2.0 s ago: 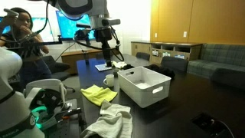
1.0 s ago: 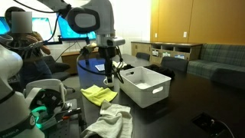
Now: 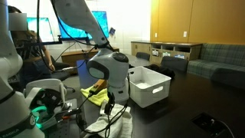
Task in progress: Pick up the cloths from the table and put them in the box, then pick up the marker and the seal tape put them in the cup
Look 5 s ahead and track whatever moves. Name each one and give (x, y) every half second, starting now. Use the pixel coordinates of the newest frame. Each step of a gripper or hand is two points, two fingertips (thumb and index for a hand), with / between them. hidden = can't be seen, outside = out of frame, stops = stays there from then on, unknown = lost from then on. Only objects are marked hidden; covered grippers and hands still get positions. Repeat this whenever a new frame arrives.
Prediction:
light grey cloth: (111, 123) (111, 123) (112, 123) (115, 125) (120, 125) (128, 126) (146, 123) (141, 101) (136, 79) (135, 66) (139, 59)
hand on the left: outside outside outside outside outside outside (18, 14)/(21, 16) (24, 13)/(27, 15) (30, 11)/(34, 13) (38, 16)/(42, 17) (47, 24)/(50, 25)
hand on the right: (51, 68)/(53, 71) (52, 69)/(53, 72) (50, 69)/(52, 72) (50, 69)/(51, 73) (50, 70)/(51, 73) (51, 70)/(53, 73) (51, 70)/(54, 72) (52, 70)/(54, 73) (53, 70)/(55, 73) (54, 70)/(56, 73) (56, 70)/(58, 73)
gripper: (109, 114)/(115, 103) (104, 124)/(114, 113) (105, 129)/(117, 120) (109, 132)/(121, 125) (116, 129)/(120, 127) (126, 128)/(128, 127) (143, 113)/(144, 112) (150, 88)/(149, 87) (140, 65)/(140, 65) (129, 46)/(128, 46) (127, 37)/(126, 37)

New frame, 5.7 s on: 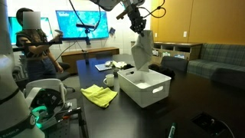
light grey cloth: (143, 50) (142, 70) (141, 85) stops
hand on the left: (59, 35)/(62, 36) (53, 35)/(56, 36) (43, 35)/(47, 37) (25, 37)/(28, 39) (15, 37)/(17, 39) outside outside outside outside outside outside
hand on the right: (59, 70)/(61, 73) (60, 70)/(62, 73) (59, 71)/(61, 74) (54, 74)/(56, 77) (52, 76)/(55, 79) (46, 77)/(48, 80) (41, 77)/(43, 80) stops
gripper: (143, 36)/(142, 37) (143, 42)/(142, 43) (147, 44)/(140, 45) (156, 59)/(145, 59) (157, 83)/(145, 79) (159, 96)/(145, 90) (170, 106)/(153, 101) (179, 116)/(160, 111) (186, 124)/(167, 118) (189, 131)/(169, 125) (189, 136)/(170, 128)

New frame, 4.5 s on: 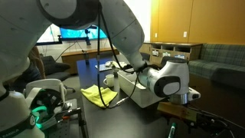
green-capped marker: (172, 131) (172, 131) (172, 131) (174, 132) (177, 133) (180, 133) (183, 133) (184, 128) (175, 115) (162, 99) (146, 84)
hand on the right: (42, 77)/(44, 80) (42, 77)/(44, 80) (42, 77)/(44, 80) (42, 77)/(44, 80) (43, 77)/(45, 80) (43, 77)/(45, 80) (43, 77)/(45, 80) (45, 77)/(47, 80) (46, 77)/(49, 79) (49, 75)/(52, 77) (50, 73)/(52, 76)
gripper: (189, 132)/(169, 125) (189, 136)/(170, 128) (187, 136)/(168, 129) outside/(169, 129) outside/(170, 130) (186, 136)/(177, 133) (186, 136)/(182, 135) (190, 130)/(185, 128) (181, 115)/(177, 114) (167, 98)/(163, 98) (150, 81)/(147, 81)

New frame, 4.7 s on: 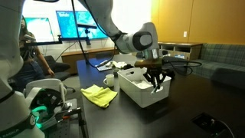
green-capped marker: (155, 90) (139, 79) (125, 72) (117, 70) (114, 71) (109, 71) (105, 70) (105, 70) (106, 71) (107, 72) (107, 73)
hand on the left: (29, 40)/(32, 42) (34, 43)/(37, 45) (37, 45)/(41, 46) (37, 45)/(40, 47) (33, 46)/(36, 47) (31, 46)/(35, 47) (32, 46)/(35, 47) (30, 46)/(33, 48) (28, 47)/(31, 49) stops
hand on the right: (51, 74)/(54, 76) (49, 73)/(52, 75) (47, 73)/(50, 75) (43, 73)/(46, 76) (33, 74)/(35, 77) (31, 74)/(33, 76) (31, 72)/(34, 74) (32, 72)/(35, 74) stops
gripper: (159, 89)/(156, 89) (143, 76)/(140, 76) (129, 70)/(127, 70) (122, 68)/(120, 68) (118, 69)/(116, 69) (113, 69)/(111, 69) (109, 67)/(107, 67) (109, 67)/(107, 67) (109, 68)/(108, 68) stops

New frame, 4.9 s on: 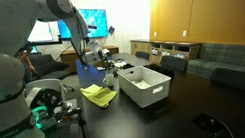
green-capped marker: (107, 73) (107, 73) (108, 73) (108, 74) (109, 74) (110, 75) (110, 78) stops
hand on the left: (28, 48)/(31, 49) (29, 49)/(32, 51) (31, 49)/(35, 50) (31, 49)/(34, 50) (31, 49)/(34, 51) (30, 49)/(33, 50) (29, 49)/(32, 50) outside (19, 53)/(21, 55) outside outside
hand on the right: (33, 72)/(36, 75) (32, 72)/(35, 74) (32, 71)/(34, 74) (33, 71)/(35, 74) (33, 71)/(36, 74) (33, 71)/(36, 74) (33, 72)/(36, 75) (35, 71)/(37, 74) (39, 71)/(41, 74) (44, 70)/(47, 73) (50, 69)/(52, 71)
gripper: (109, 69)/(108, 69) (109, 69)/(107, 69) (109, 69)/(108, 69) (111, 69)/(109, 69) (111, 69)/(109, 69) (112, 70)/(110, 70) (113, 70)/(108, 70) (115, 68)/(107, 69) (114, 71)/(106, 71) (115, 82)/(107, 79) (111, 86)/(107, 80)

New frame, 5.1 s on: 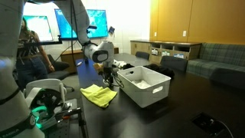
yellow cloth: (99, 95) (99, 95) (99, 95) (99, 95) (99, 95) (99, 95) (98, 95) (94, 93) (93, 92) (94, 93) (101, 98)
gripper: (110, 86)/(106, 80) (104, 87)/(104, 80) (99, 91)/(103, 84) (98, 96)/(104, 90) (101, 100)/(108, 95) (103, 99)/(109, 94) (100, 100)/(107, 95) (93, 99)/(99, 94) (92, 97)/(96, 95) (96, 97)/(96, 97) (105, 103)/(106, 102)

